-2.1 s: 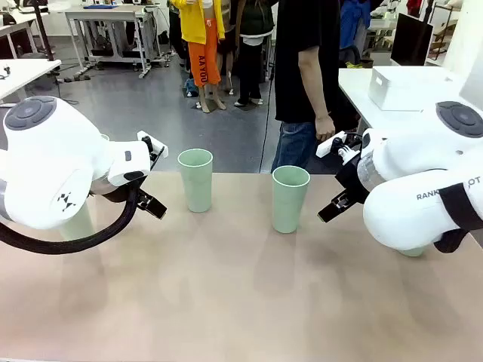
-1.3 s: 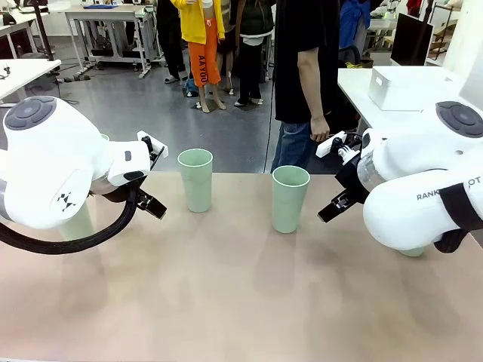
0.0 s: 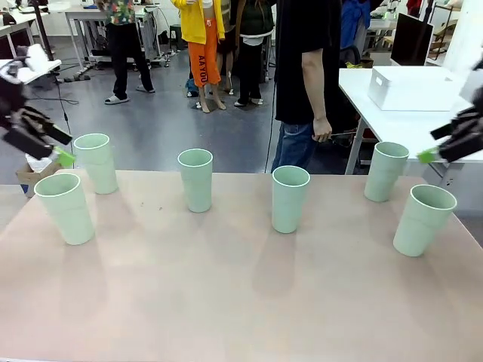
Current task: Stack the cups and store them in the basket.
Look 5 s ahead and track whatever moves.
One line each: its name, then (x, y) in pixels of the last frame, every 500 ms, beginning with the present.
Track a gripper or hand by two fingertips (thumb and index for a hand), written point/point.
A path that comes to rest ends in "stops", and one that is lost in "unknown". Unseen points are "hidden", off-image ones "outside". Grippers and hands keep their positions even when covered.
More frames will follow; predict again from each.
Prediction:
hand on the left: (331, 137)/(325, 140) (331, 137)/(325, 140) (331, 137)/(325, 140) (331, 137)/(325, 140) (331, 137)/(325, 141) (326, 136)/(321, 140) (316, 134)/(311, 138) (305, 132)/(301, 135) (272, 144)/(267, 149) (219, 157)/(214, 162) (203, 160)/(198, 165)
hand on the right: outside outside outside outside outside outside outside outside outside (291, 135)/(293, 140) (286, 146)/(289, 150)
robot's left gripper: (72, 162)/(71, 141) (1, 184)/(16, 160) outside outside stops
robot's right gripper: (431, 137)/(418, 157) outside outside outside stops

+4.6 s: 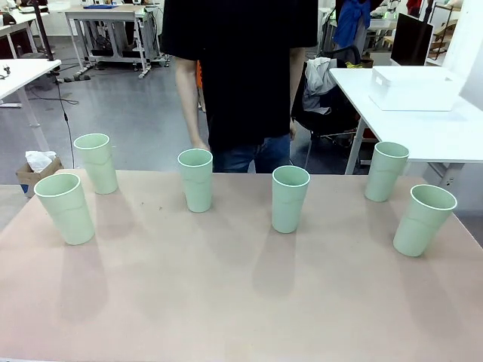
hand on the left: (208, 159)/(203, 164) (202, 160)/(196, 165) (195, 161)/(190, 167) (192, 162)/(187, 167) (195, 160)/(190, 166) (198, 160)/(193, 165) (201, 159)/(196, 164) (205, 159)/(199, 164) stops
hand on the right: (291, 135)/(293, 140) (285, 149)/(288, 153) (283, 156)/(286, 160) (285, 155)/(288, 159) (284, 159)/(287, 162) (283, 162)/(288, 164) stops
robot's left gripper: outside outside outside outside outside outside outside/(4, 151) outside/(9, 164) outside/(9, 164) (0, 196)/(24, 173) (13, 203)/(38, 180)
robot's right gripper: outside outside outside outside outside outside (481, 157)/outside (468, 174)/outside (472, 169)/outside (452, 186)/(476, 205) (436, 204)/(461, 226)

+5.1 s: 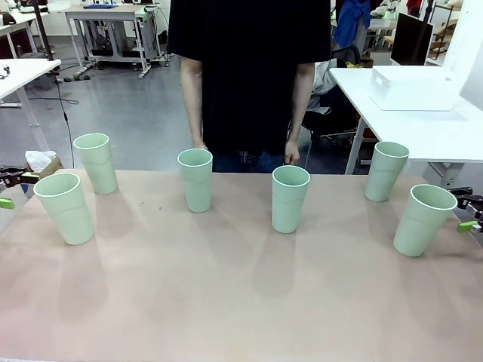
robot's left gripper: (14, 204)/(39, 180) (21, 206)/(46, 183) (27, 207)/(52, 184) (31, 209)/(56, 186) (39, 206)/(63, 183) (43, 209)/(67, 186) (48, 216)/(71, 193) (51, 218)/(75, 195) (56, 218)/(79, 195) (63, 220)/(86, 197) (67, 219)/(89, 195)
robot's right gripper: (434, 206)/(459, 227) (433, 205)/(458, 227) (432, 205)/(458, 227) (429, 204)/(453, 226) (427, 205)/(451, 228) (424, 207)/(448, 229) (419, 210)/(443, 232) (415, 213)/(439, 235) (413, 215)/(437, 237) (407, 215)/(431, 237) (403, 214)/(425, 236)

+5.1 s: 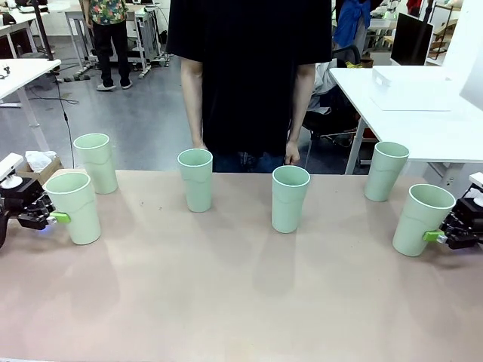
light green cup: (75, 207) (79, 205) (79, 206) (80, 206) (80, 206) (79, 206) (79, 203) (84, 191) (80, 183) (77, 181) (76, 181)
light green cup: (422, 219) (422, 219) (420, 220) (420, 220) (420, 221) (421, 222) (421, 220) (417, 209) (407, 196) (399, 187) (397, 186)
robot's left gripper: (69, 218)/(91, 194) (79, 218)/(98, 194) (79, 220)/(99, 195) (79, 221)/(99, 196) (84, 217)/(101, 197) (86, 213)/(97, 200) (79, 218)/(98, 197) (89, 201)/(106, 180) (87, 195)/(103, 171) (83, 192)/(98, 169) (83, 192)/(99, 169)
robot's right gripper: (403, 214)/(425, 235) (401, 214)/(423, 236) (398, 215)/(419, 237) (397, 215)/(418, 236) (397, 217)/(414, 235) (399, 221)/(409, 232) (397, 218)/(416, 237) (392, 204)/(410, 224) (379, 191)/(394, 214) (374, 180)/(385, 203) (371, 180)/(383, 201)

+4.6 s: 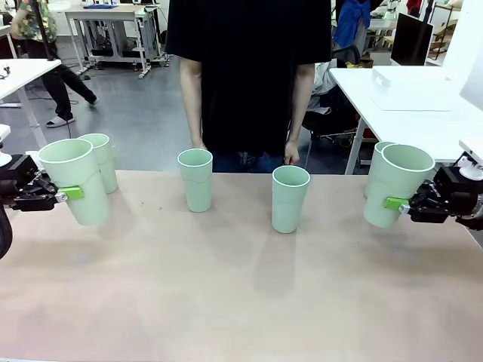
light green cup: (97, 163) (97, 163) (97, 163) (97, 163) (97, 163) (97, 163) (97, 163) (97, 163) (80, 131) (60, 90) (60, 123)
light green cup: (386, 171) (386, 171) (386, 171) (386, 171) (386, 171) (386, 171) (386, 171) (386, 171) (396, 149) (409, 122) (411, 134)
hand on the left: (207, 159)/(202, 164) (206, 159)/(201, 164) (206, 159)/(201, 164) (207, 159)/(201, 164) (207, 159)/(202, 164) (182, 158)/(169, 159) (150, 157)/(128, 152) (119, 156)/(86, 145) (102, 119)/(59, 98) (89, 74)/(35, 42) (88, 105)/(23, 84)
hand on the right: (287, 163)/(292, 164) (287, 163)/(292, 164) (287, 163)/(292, 164) (287, 163)/(292, 164) (287, 163)/(293, 164) (309, 162)/(323, 160) (336, 160)/(360, 155) (364, 159)/(397, 150) (375, 131)/(418, 116) (383, 97)/(436, 74) (384, 111)/(436, 98)

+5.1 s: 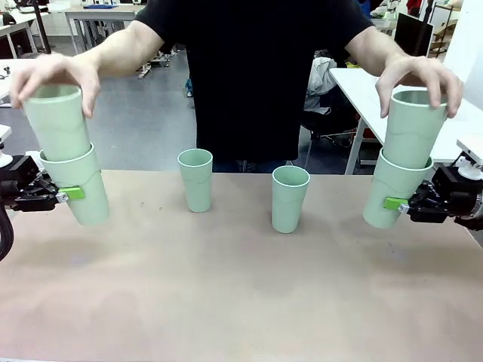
light green cup: (61, 133) (64, 144) (66, 155) (67, 160) stops
light green cup: (196, 180) (196, 180) (196, 180) (177, 141) (145, 75) (59, 49) (44, 72) (51, 104) (57, 137) stops
light green cup: (289, 199) (289, 199) (289, 199) (316, 151) (361, 70) (420, 79) (428, 102) (422, 122) (417, 143) stops
light green cup: (411, 138) (409, 149) (407, 161) (406, 165) stops
hand on the left: (88, 115)/(21, 98) (143, 126)/(94, 125) (198, 137)/(166, 153) (202, 109)/(166, 117) (171, 54)/(117, 38) (86, 21)/(29, 5) (70, 36)/(15, 25) (75, 63)/(22, 55) (80, 89)/(29, 86) (153, 138)/(131, 139) (196, 168)/(191, 171)
hand on the right: (383, 116)/(435, 106) (336, 134)/(374, 137) (288, 152)/(313, 167) (294, 114)/(326, 119) (337, 40)/(388, 20) (393, 45)/(450, 19) (400, 63)/(463, 38) (393, 79)/(465, 55) (386, 96)/(466, 72) (323, 140)/(356, 132) (288, 167)/(293, 169)

